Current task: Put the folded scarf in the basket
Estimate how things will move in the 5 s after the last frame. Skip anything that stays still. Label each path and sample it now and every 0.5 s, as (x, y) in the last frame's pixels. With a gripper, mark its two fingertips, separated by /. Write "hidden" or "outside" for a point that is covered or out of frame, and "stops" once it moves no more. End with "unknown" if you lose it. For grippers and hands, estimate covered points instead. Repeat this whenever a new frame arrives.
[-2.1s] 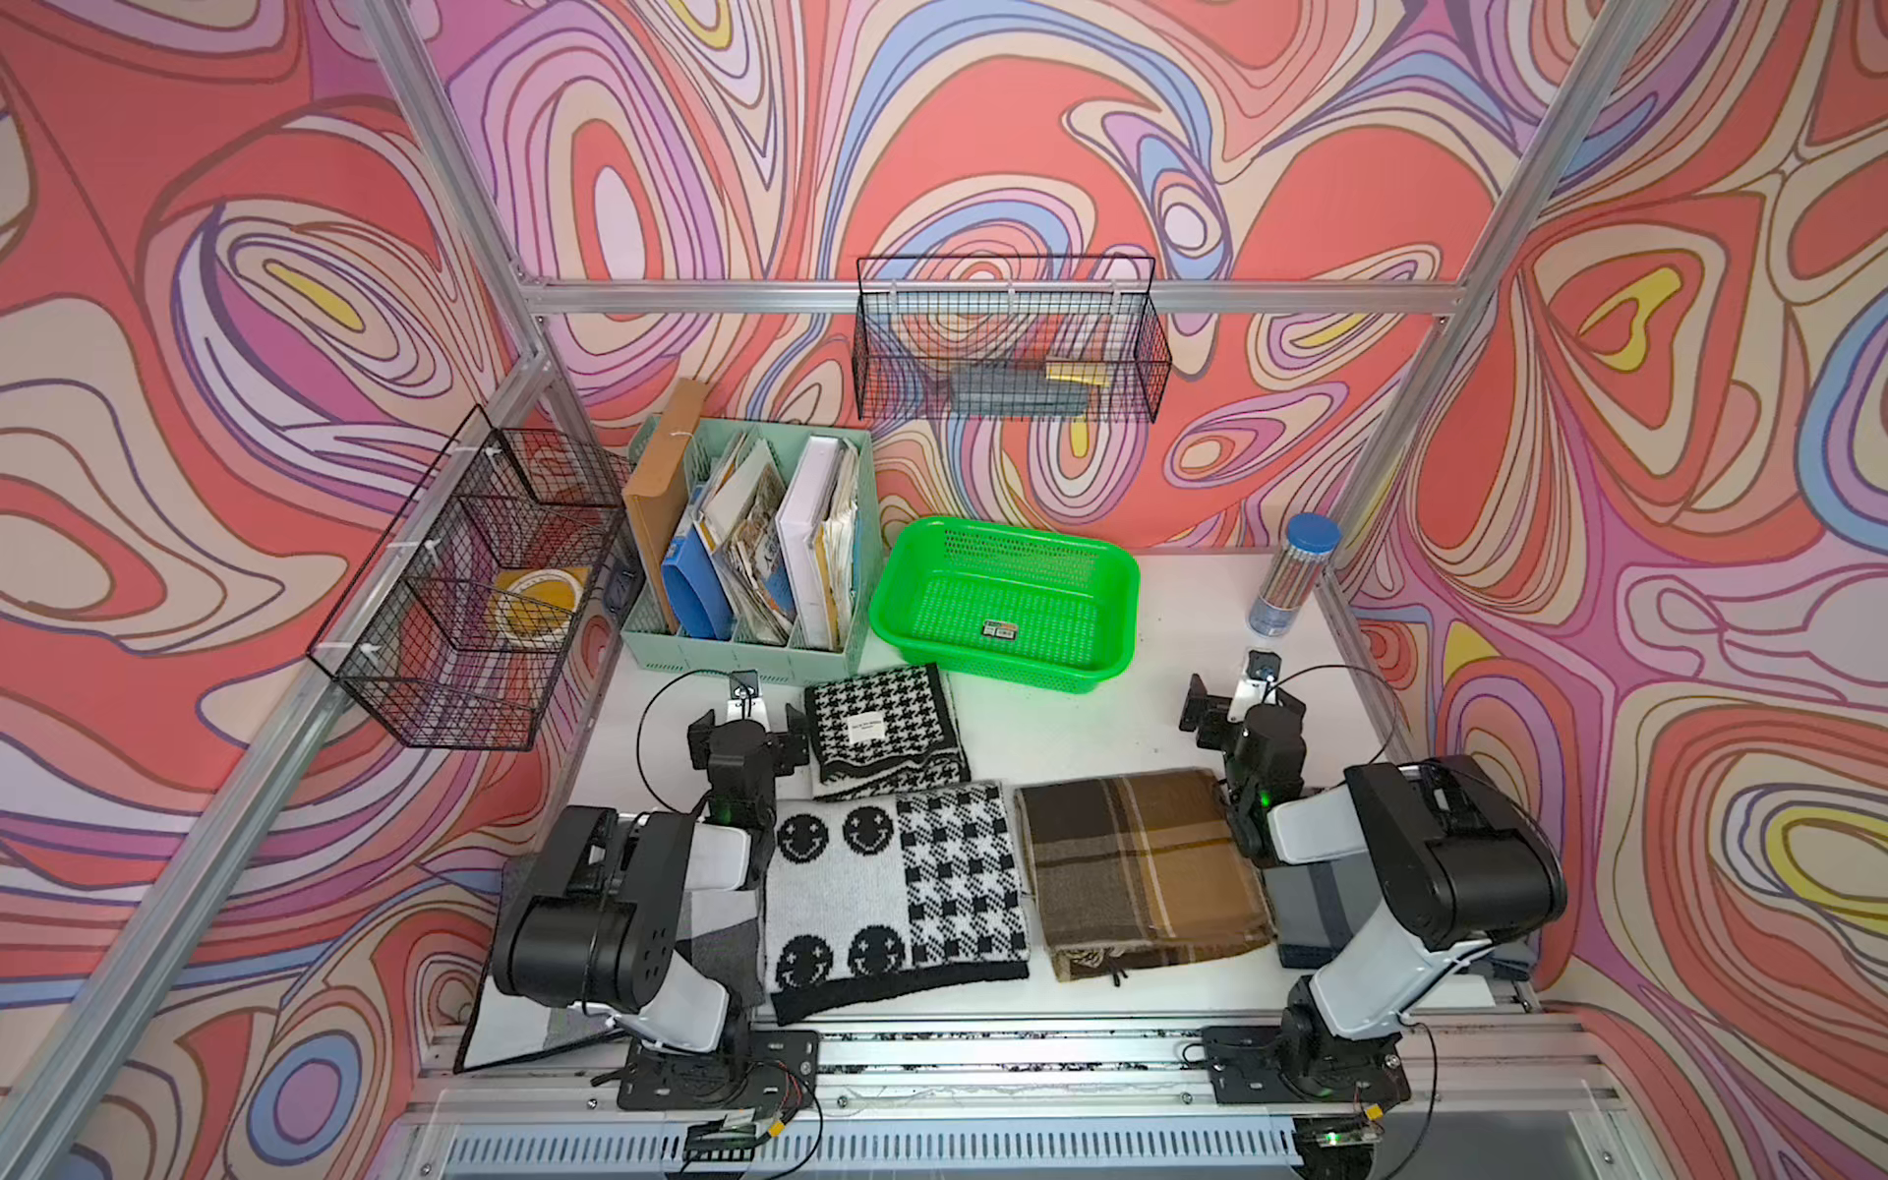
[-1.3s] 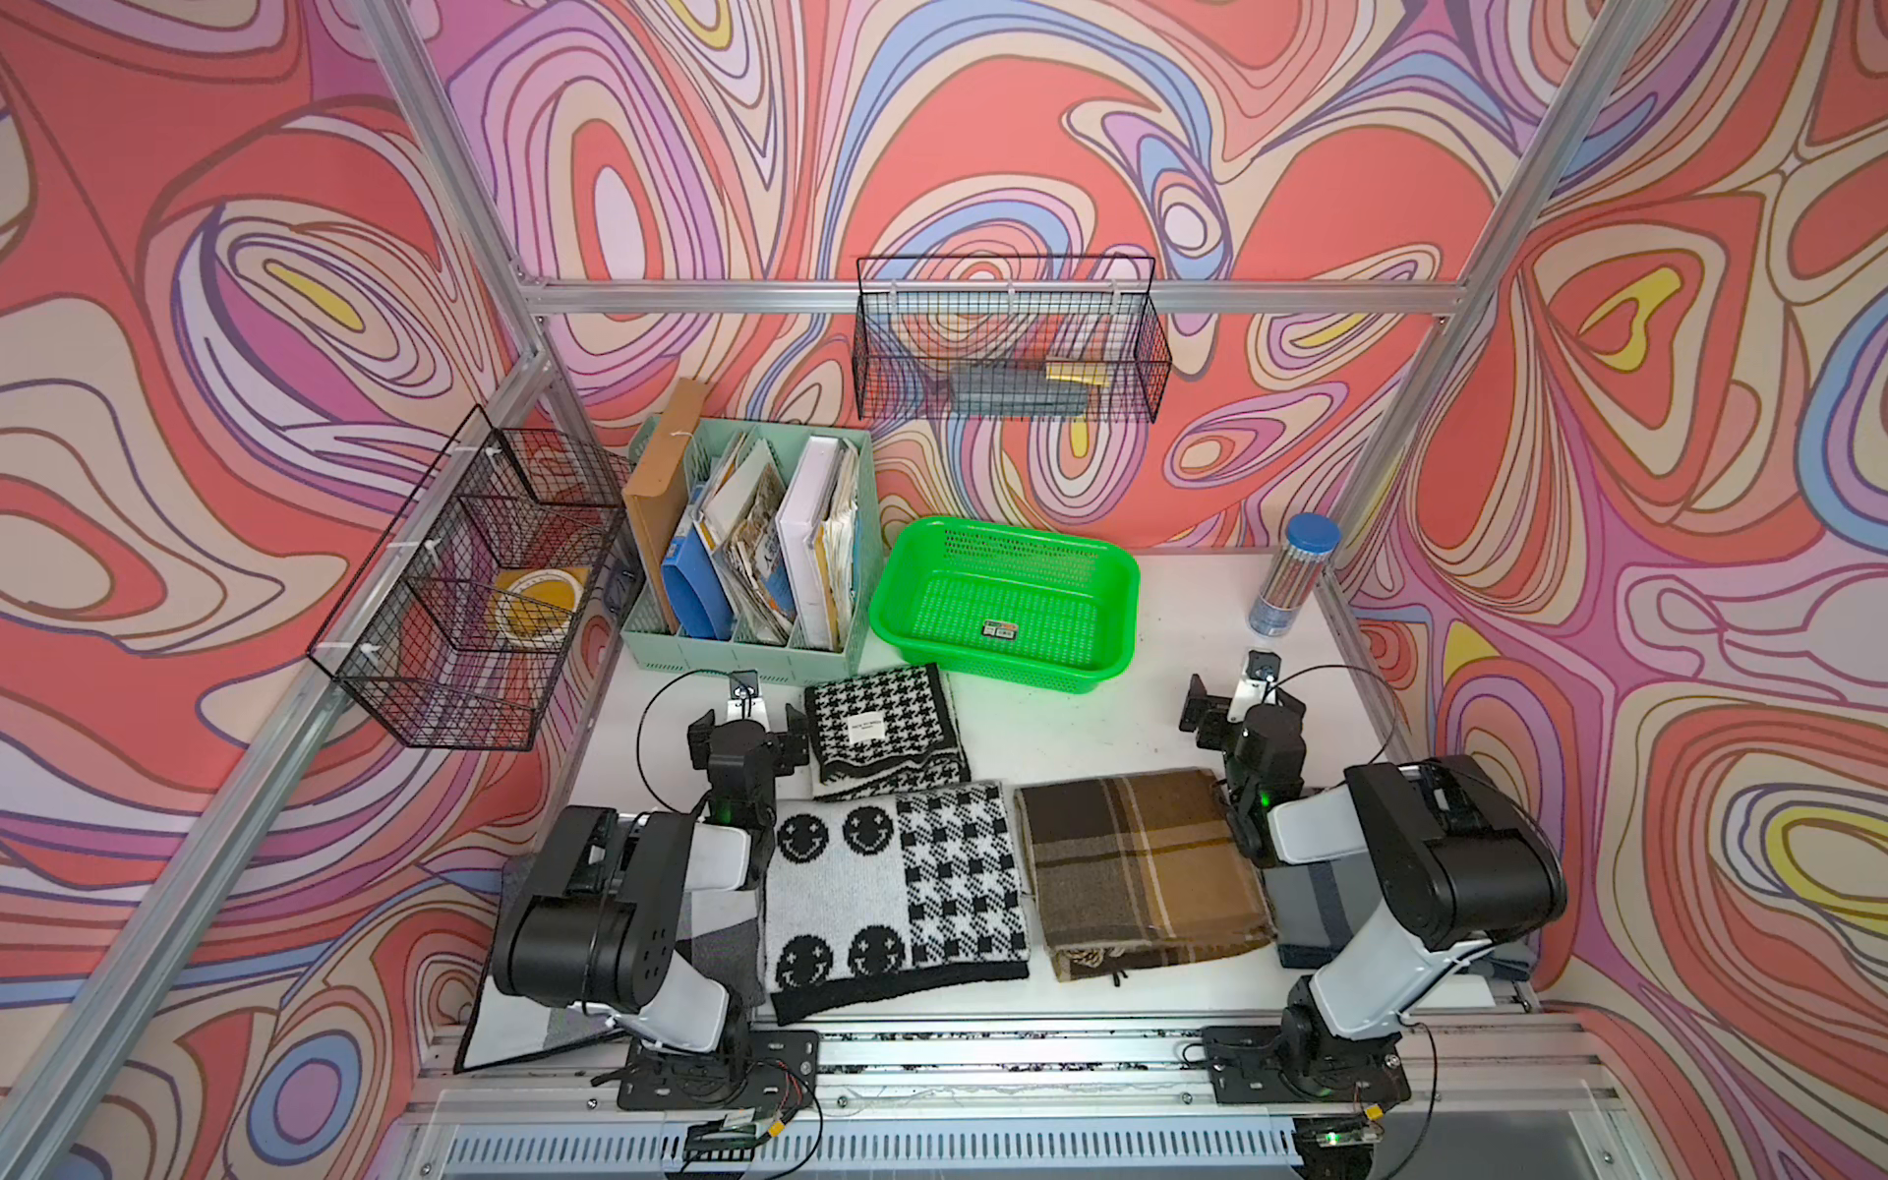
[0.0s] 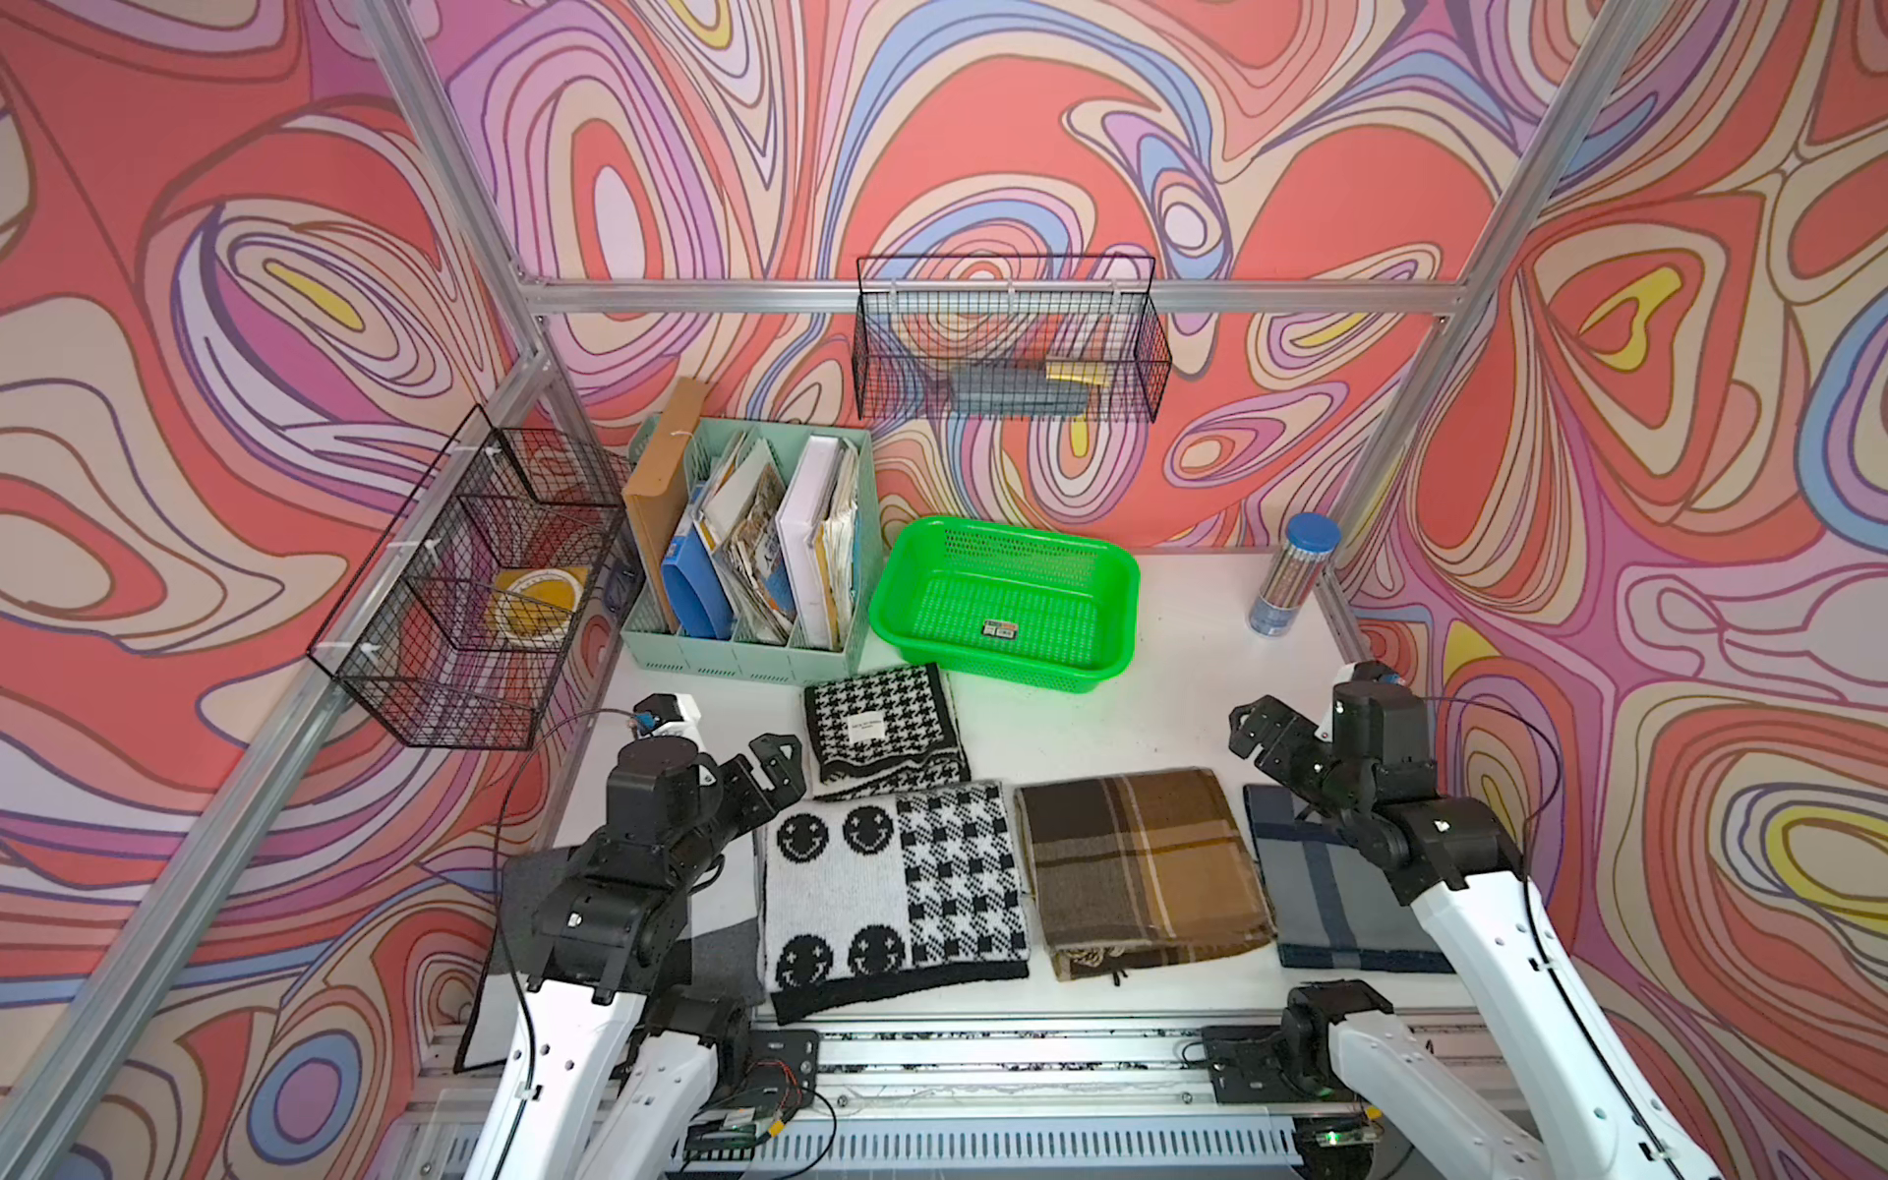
brown plaid scarf: (1142, 870) (1142, 870) (1142, 870) (1142, 870) (1142, 870) (1143, 861) (1145, 847) (1139, 815) (1118, 758) (1046, 642) (1016, 596)
robot's left gripper: (734, 780)/(799, 743) (920, 860)/(980, 849) (1019, 865)/(1079, 857) (1011, 855)/(1070, 843) (1034, 868)/(1087, 857) (1036, 852)/(1079, 841) (1062, 828)/(1064, 828) (1057, 795)/(1061, 794) (1041, 764)/(1045, 763) (979, 625)/(982, 624) (950, 531)/(953, 531)
robot's right gripper: (1238, 717)/(1302, 760) (1227, 772)/(1282, 809) (1212, 807)/(1261, 842) (1204, 804)/(1249, 839) (1197, 807)/(1242, 840) (1191, 810)/(1235, 843) (1197, 807)/(1198, 808) (1203, 753)/(1204, 754) (1201, 709)/(1202, 710) (1100, 586)/(1101, 588) (1054, 559)/(1056, 560)

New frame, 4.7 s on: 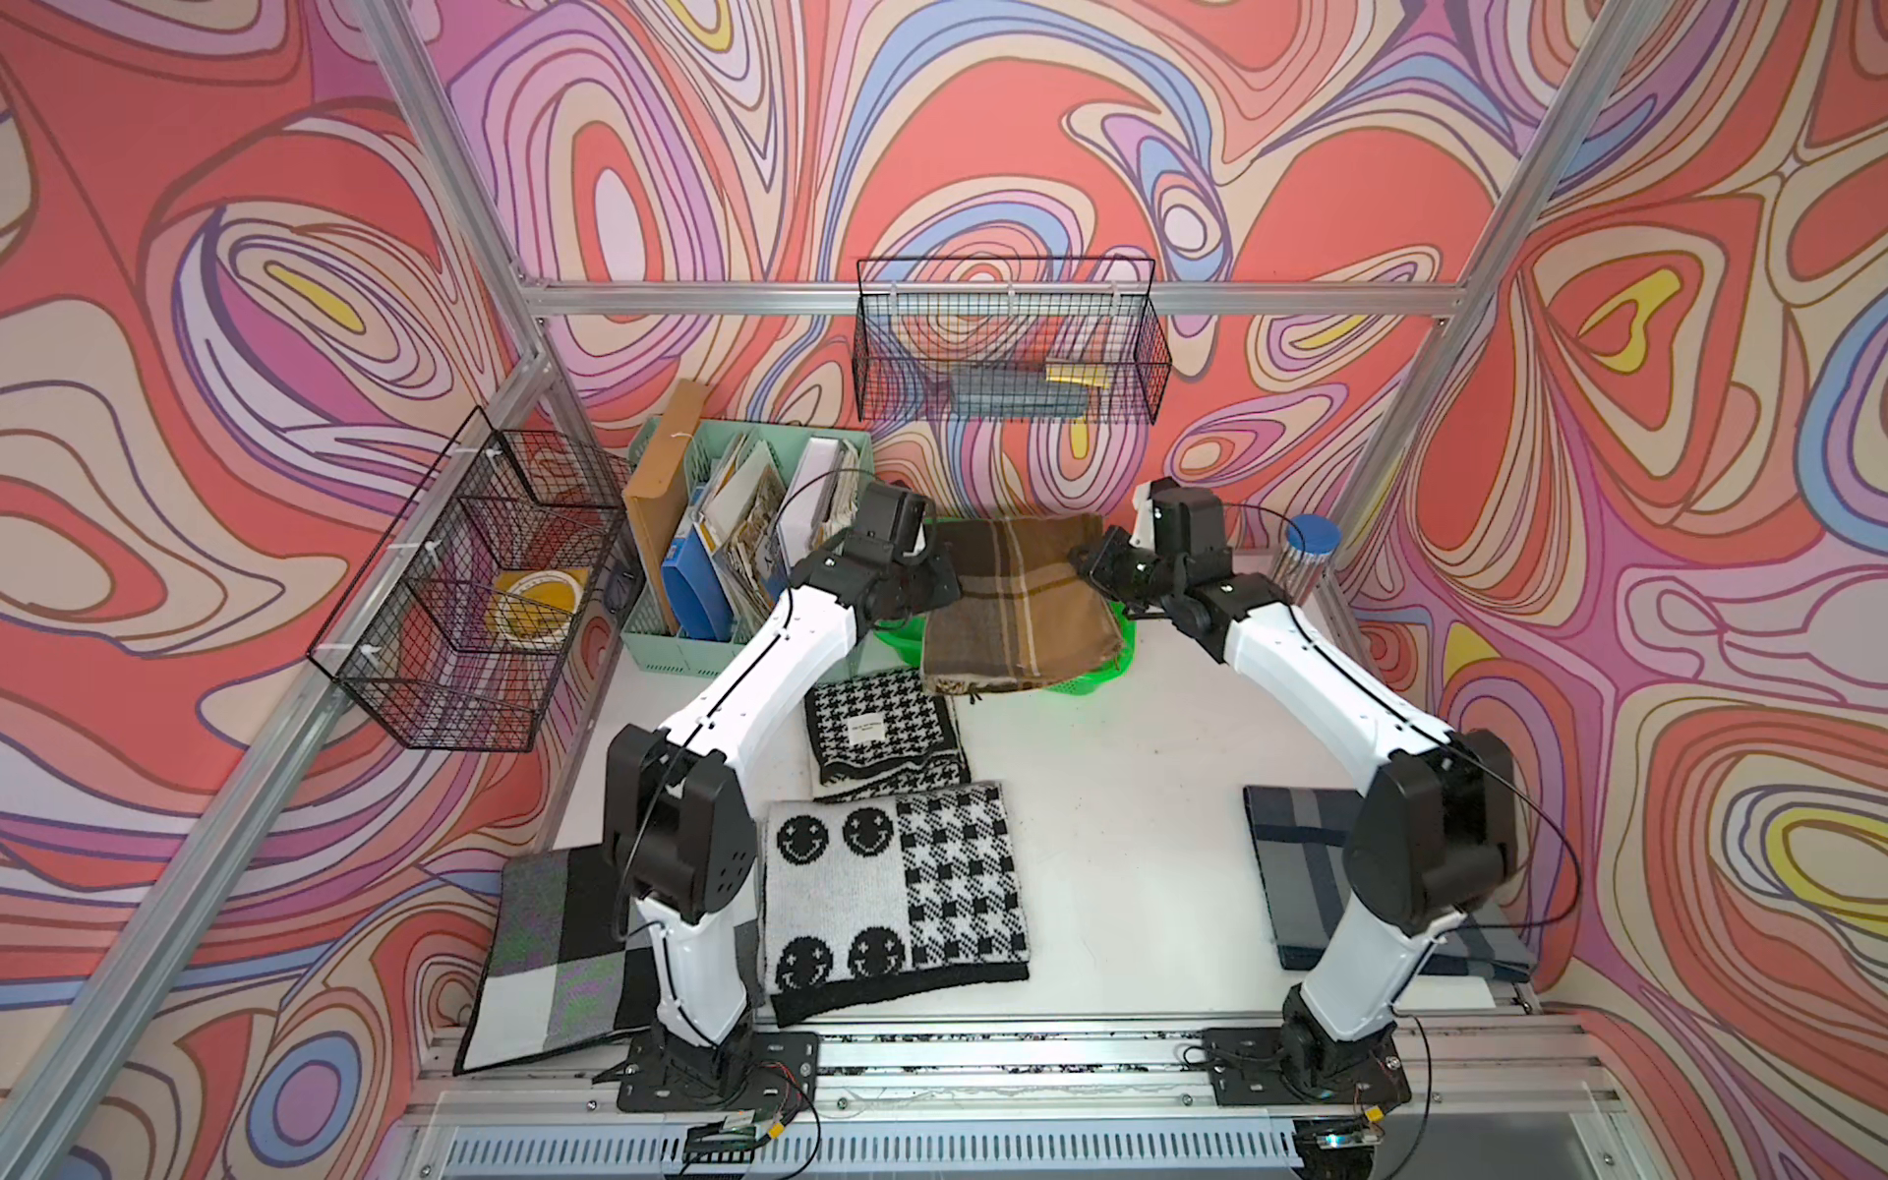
smiley and houndstooth scarf: (894, 897) (894, 897) (894, 897) (894, 897) (894, 897) (894, 897) (894, 897) (894, 897) (894, 897) (991, 889) (1029, 888)
robot's left gripper: (953, 579)/(956, 578) (943, 543)/(946, 542) (955, 557)/(958, 556) (960, 572)/(963, 571) (940, 573)/(991, 558) (965, 551)/(1029, 539) (883, 695)/(954, 678) (814, 833)/(880, 809) (803, 865)/(868, 834) (811, 869)/(878, 838) (845, 874)/(906, 848)
robot's right gripper: (1072, 554)/(1074, 555) (1059, 561)/(1060, 563) (1073, 568)/(1074, 569) (1074, 589)/(1076, 590) (1061, 583)/(1094, 601) (1089, 562)/(1123, 582) (1059, 732)/(1095, 746) (992, 862)/(1032, 875) (978, 882)/(993, 887) (1076, 874)/(1079, 875) (1109, 867)/(1164, 891)

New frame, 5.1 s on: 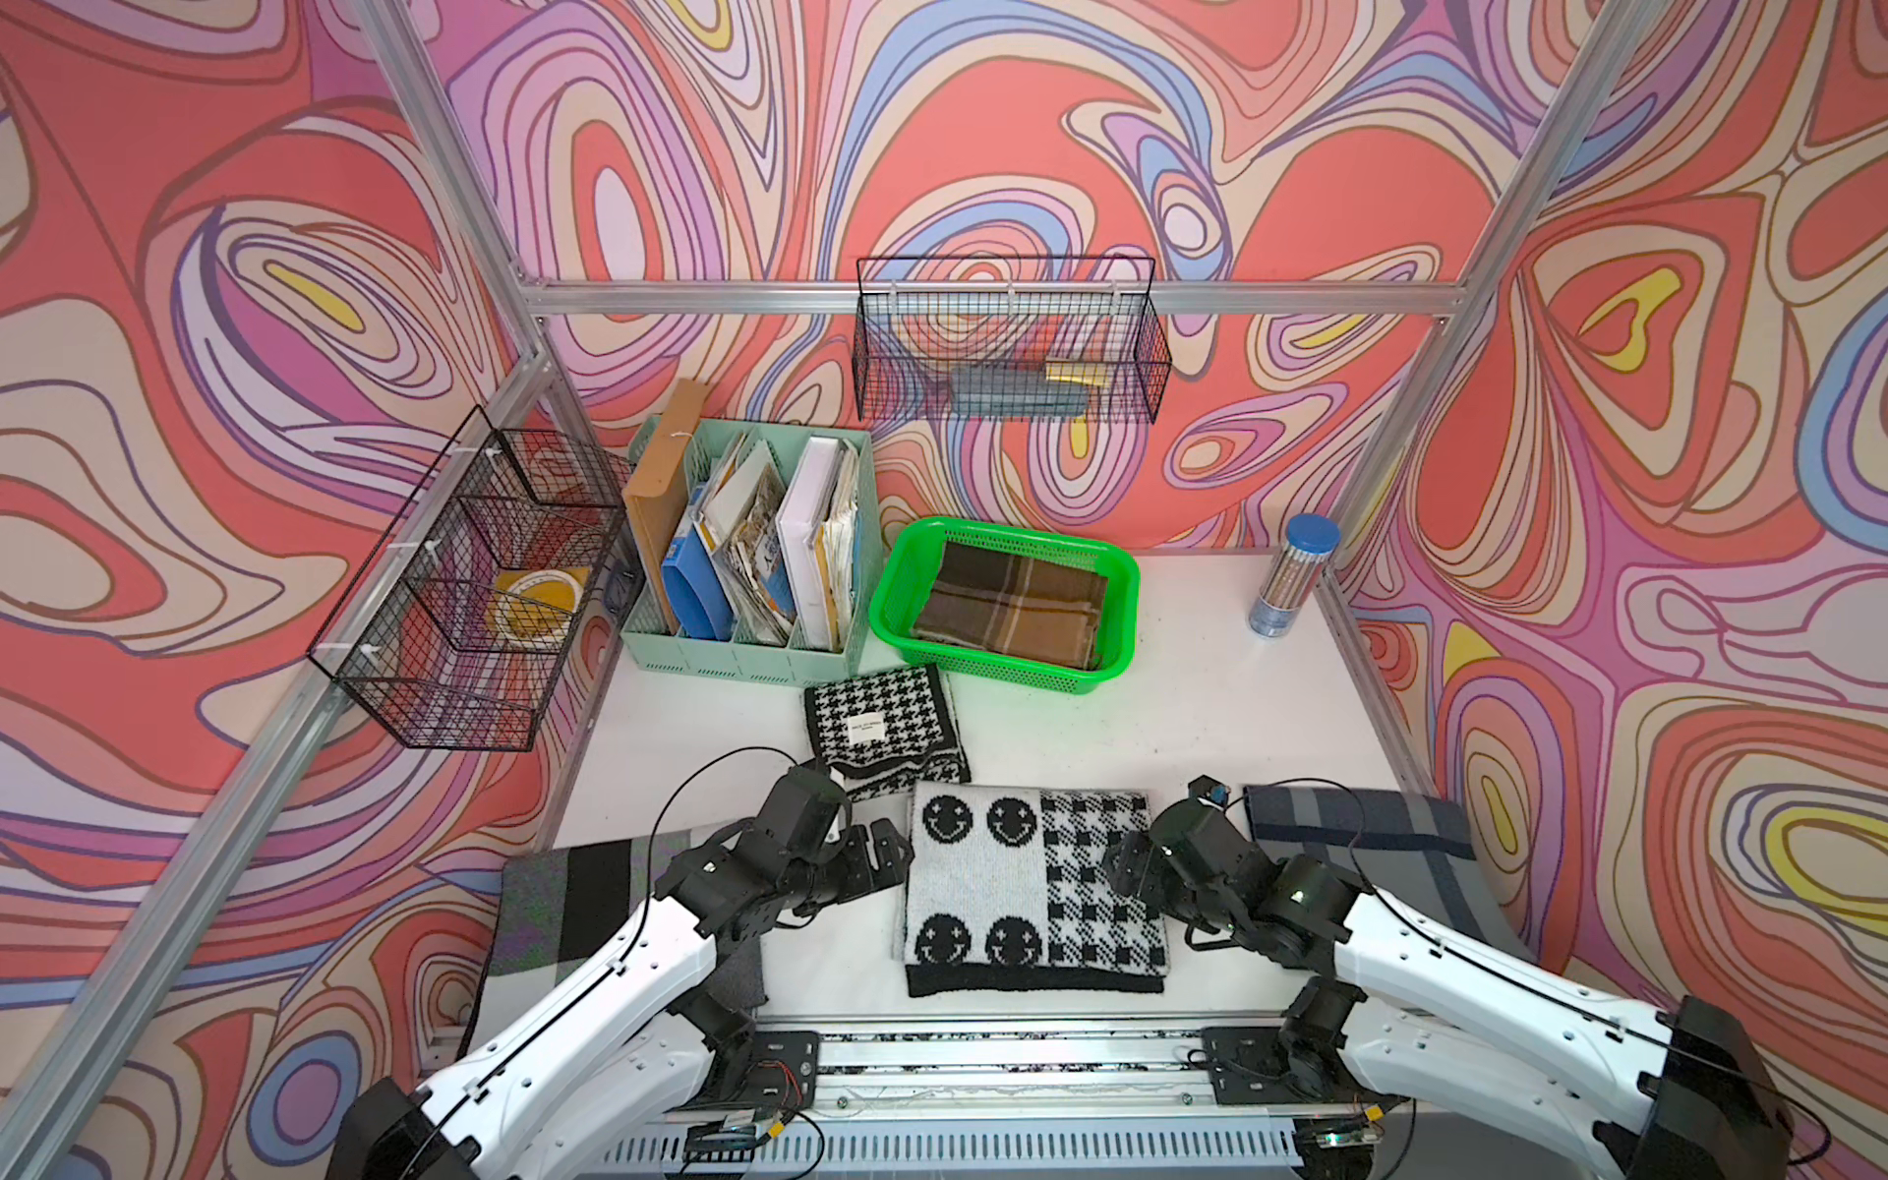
smiley and houndstooth scarf: (1033, 888) (1033, 888) (1033, 888) (1038, 873) (1050, 832) (1027, 723) (1024, 615) (1021, 578) stops
robot's left gripper: (851, 876)/(911, 853) (883, 907)/(942, 893) (899, 903)/(947, 891) (936, 891)/(939, 890) (949, 833)/(954, 834) (942, 711)/(948, 711) (963, 582)/(968, 582) (962, 555)/(966, 555) (963, 563)/(967, 563) (949, 574)/(967, 574) (944, 534)/(1009, 535)
robot's right gripper: (1110, 859)/(1164, 884) (1104, 856)/(1151, 884) (1104, 864)/(1143, 886) (1119, 862)/(1122, 864) (1129, 803)/(1132, 804) (1104, 703)/(1108, 704) (1085, 579)/(1088, 581) (1080, 569)/(1083, 570) (1094, 583)/(1097, 585) (1080, 592)/(1102, 601) (1100, 553)/(1129, 566)

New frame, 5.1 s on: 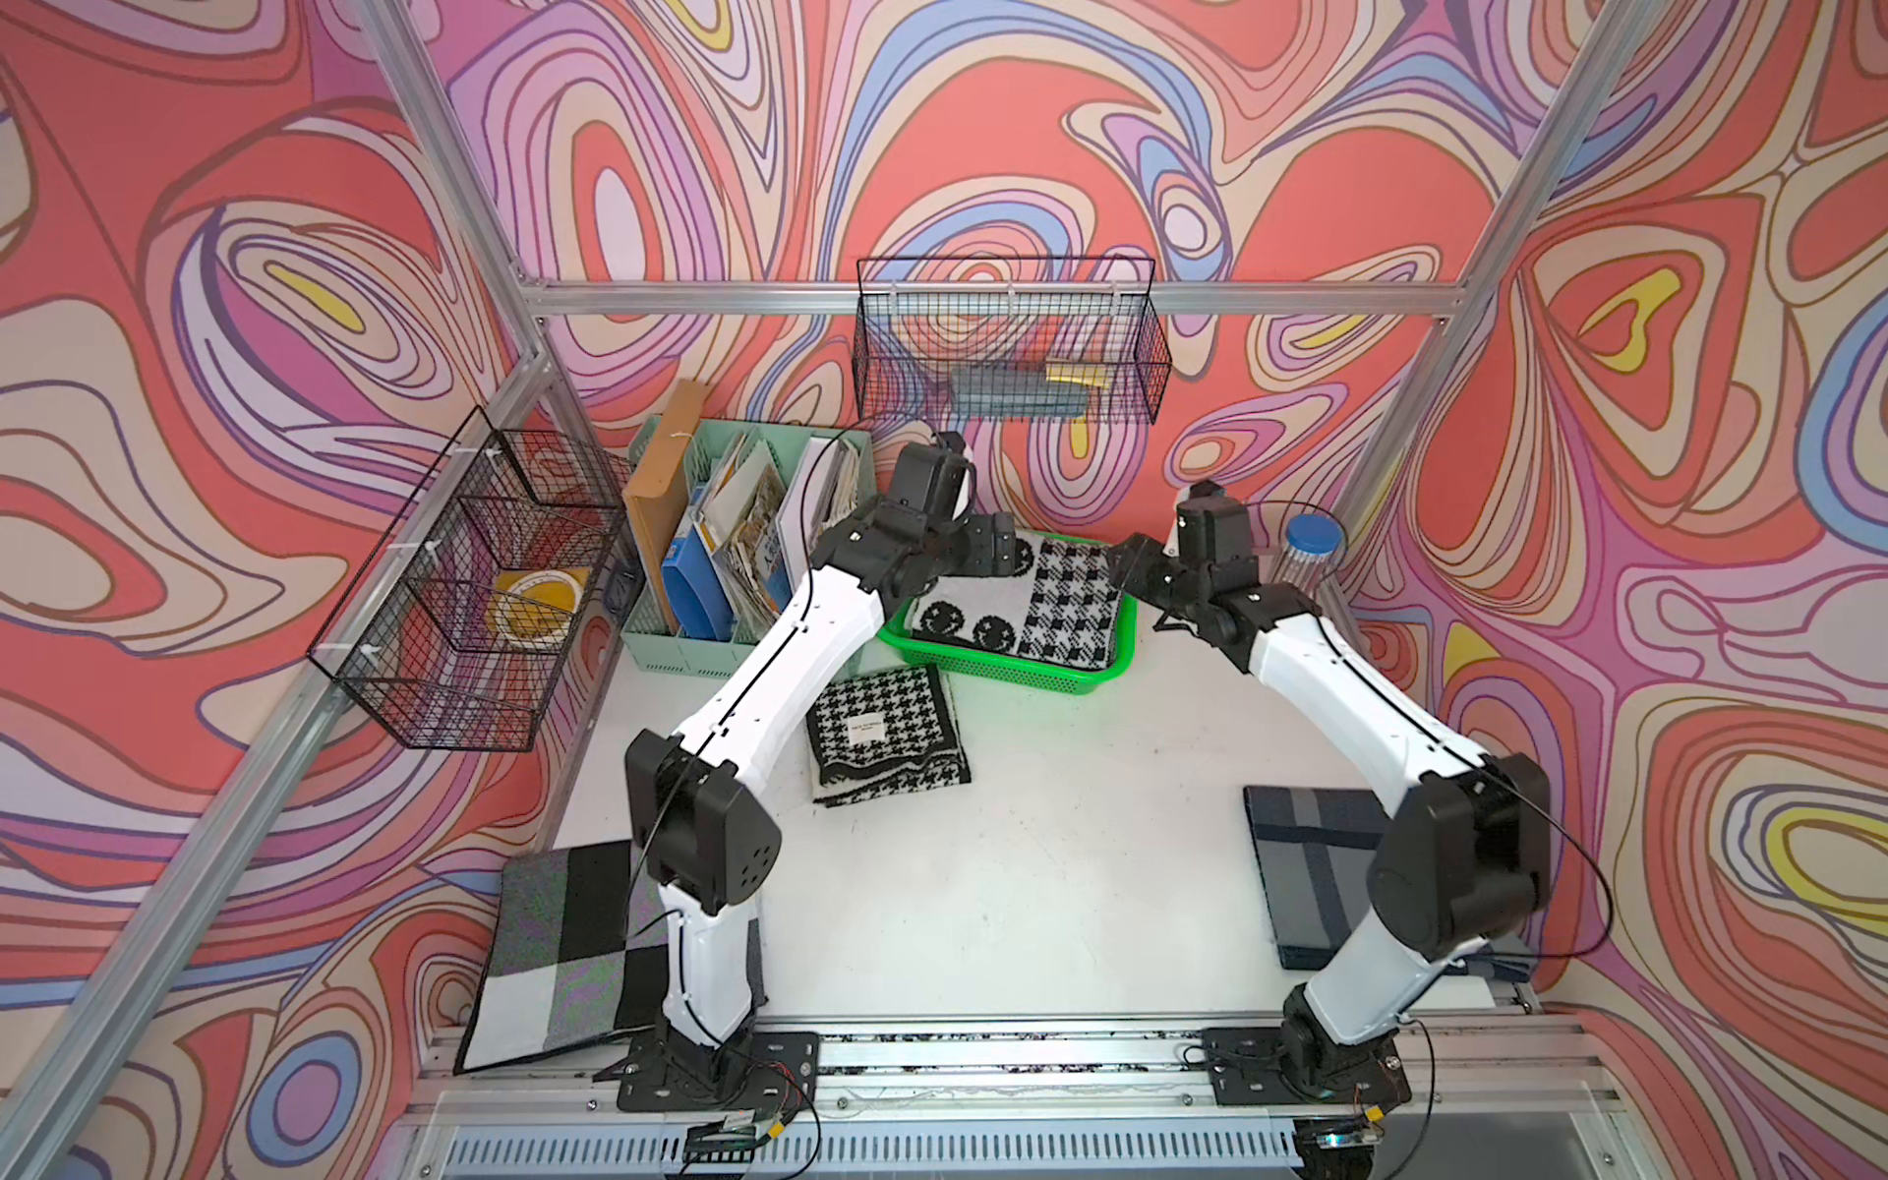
black, grey and white checked scarf: (622, 941) (622, 941) (622, 941) (622, 941) (622, 941) (623, 941) (640, 939) (714, 928) (869, 910) (1001, 894) (1012, 891)
robot's left gripper: (947, 538)/(1013, 538) (855, 693)/(924, 684) (756, 850)/(828, 823) (729, 903)/(790, 871) (721, 935)/(769, 907) (737, 927)/(766, 912) (748, 920)/(754, 917) (813, 909)/(817, 907) (987, 890)/(992, 888) (1073, 853)/(1128, 845) (913, 914)/(977, 898)
robot's right gripper: (1112, 554)/(1145, 570) (1175, 679)/(1215, 697) (1184, 782)/(1223, 799) (1194, 786)/(1229, 803) (1191, 787)/(1227, 805) (1189, 789)/(1225, 807) (1191, 789)/(1228, 807) (1193, 789)/(1229, 807) (1194, 791)/(1231, 810) (1194, 794)/(1231, 813) (1166, 805)/(1199, 821)

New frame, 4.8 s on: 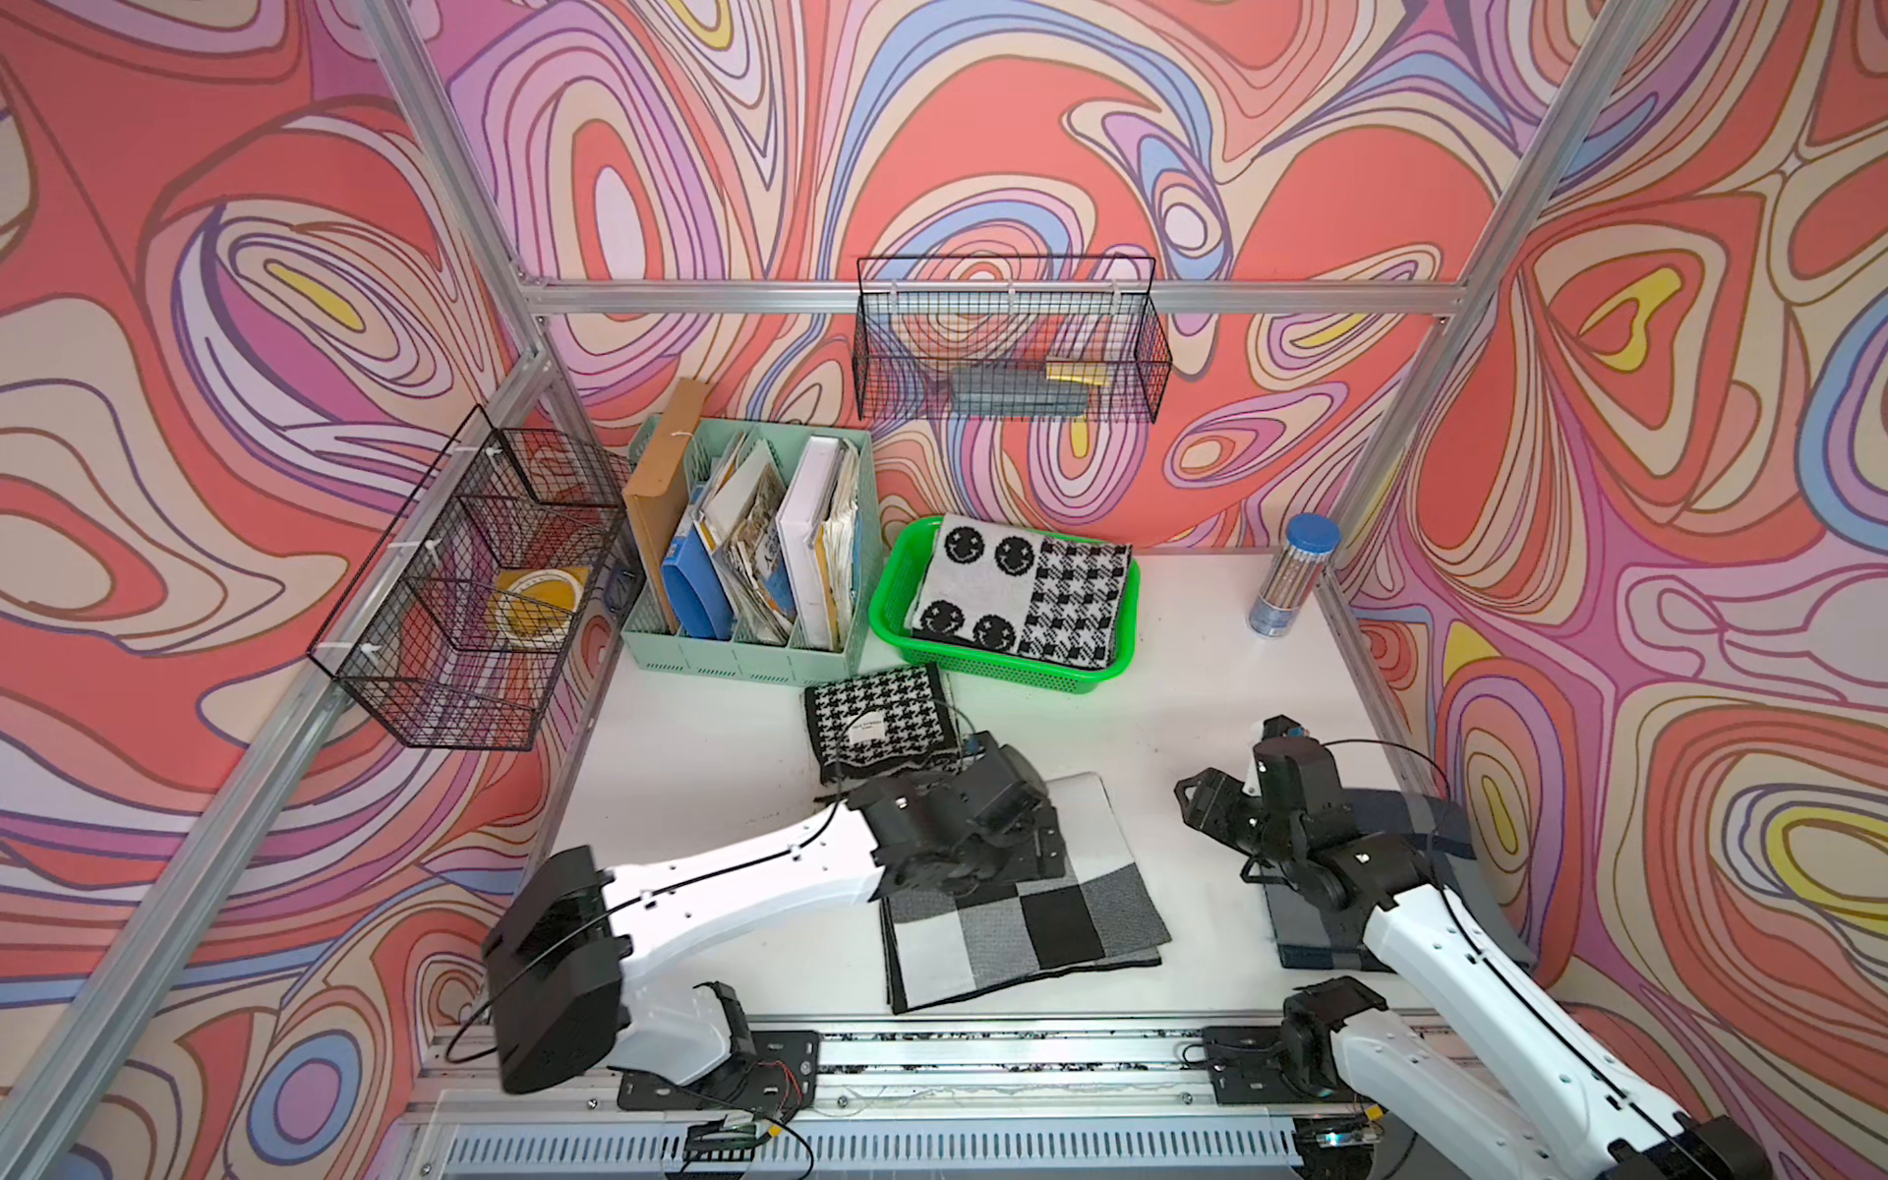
robot's left gripper: (991, 860)/(1064, 850) (867, 955)/(922, 934) (888, 964)/(917, 950) (895, 959)/(923, 944) (887, 975)/(915, 960) (895, 969)/(918, 956) (895, 964)/(918, 951) (895, 970)/(918, 957) (906, 966)/(918, 959) stops
robot's right gripper: (1181, 789)/(1216, 807) (1131, 856)/(1167, 867) (1132, 878)/(1170, 889) stops

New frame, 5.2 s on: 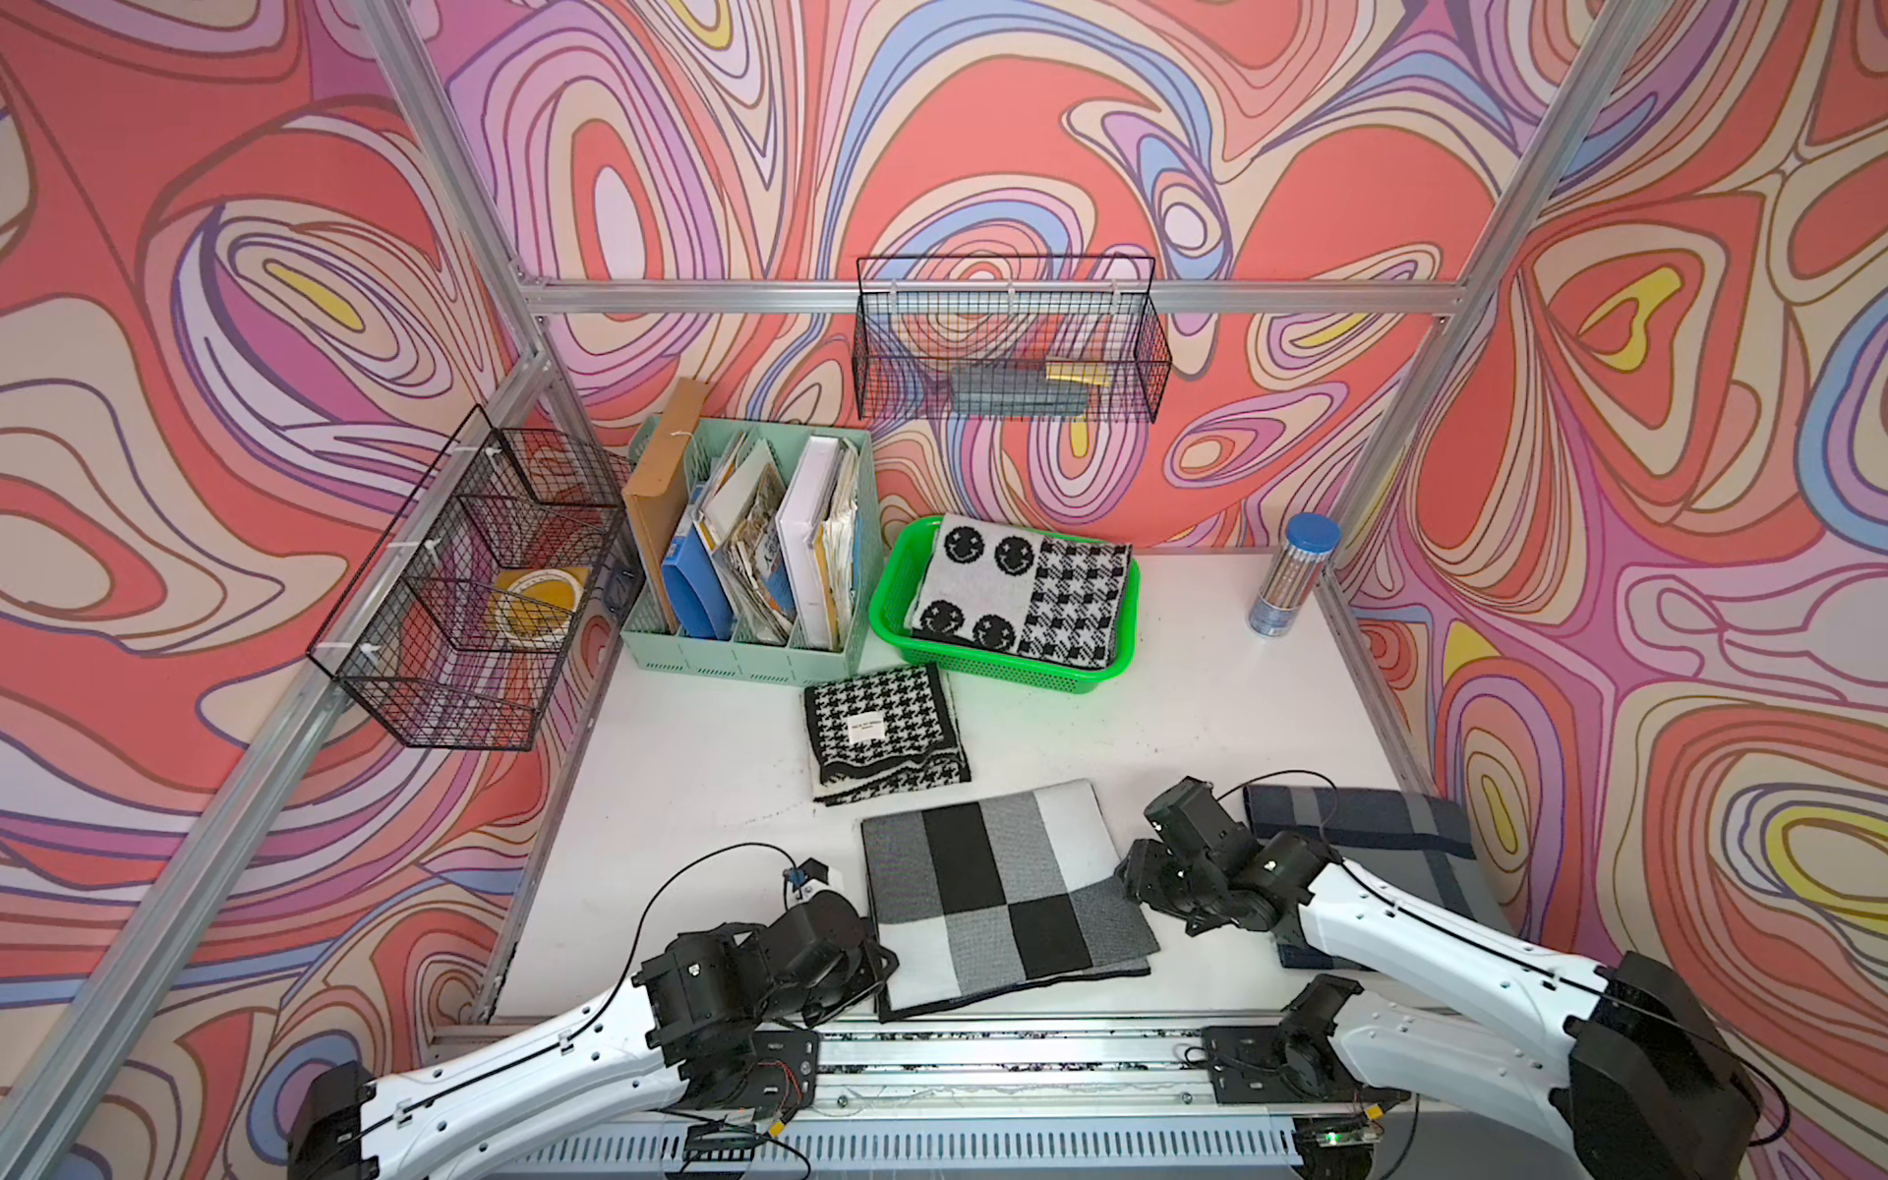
black, grey and white checked scarf: (1000, 900) (991, 906) (991, 906) (991, 906) (992, 906) (995, 904) (1003, 893) (1013, 861) (1029, 796) (1037, 688) (1030, 614)
robot's left gripper: (891, 964)/(893, 963) (855, 976)/(892, 955) (835, 928)/(906, 902) (838, 935)/(902, 909) (868, 917)/(916, 897) (895, 913)/(897, 912) (912, 895)/(917, 893) (924, 867)/(930, 865) (945, 776)/(951, 774) (980, 606)/(985, 604) (976, 559)/(982, 558)
robot's right gripper: (1120, 877)/(1158, 891) (1111, 875)/(1151, 889) (1090, 860)/(1129, 874) (1074, 851)/(1111, 863) (1064, 842)/(1097, 854) (1071, 847)/(1074, 848) (1078, 837)/(1081, 838) (1093, 813)/(1096, 814) (1103, 742)/(1106, 743) (1116, 610)/(1119, 612) (1111, 580)/(1113, 582)

